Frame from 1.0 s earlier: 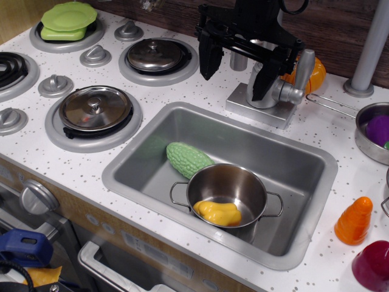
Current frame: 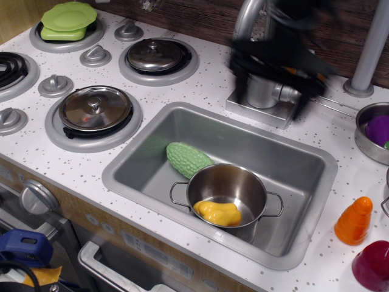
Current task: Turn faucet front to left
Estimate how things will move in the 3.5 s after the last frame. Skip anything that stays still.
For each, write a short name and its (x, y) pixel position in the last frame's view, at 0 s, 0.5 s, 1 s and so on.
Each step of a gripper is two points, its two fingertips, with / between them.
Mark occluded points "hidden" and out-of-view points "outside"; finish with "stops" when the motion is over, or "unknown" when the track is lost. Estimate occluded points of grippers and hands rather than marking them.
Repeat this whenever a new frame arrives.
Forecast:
gray curved faucet spout: (257, 27) (257, 27) (257, 27) (252, 25) (244, 19) (242, 14) (243, 11) (243, 11)
black robot gripper: (239, 102)/(295, 119) (272, 109)/(324, 130) (269, 88)/(317, 108) (251, 74)/(295, 97) (230, 65)/(270, 88) (206, 56)/(242, 77) (198, 43)/(231, 63) (202, 38)/(235, 58)

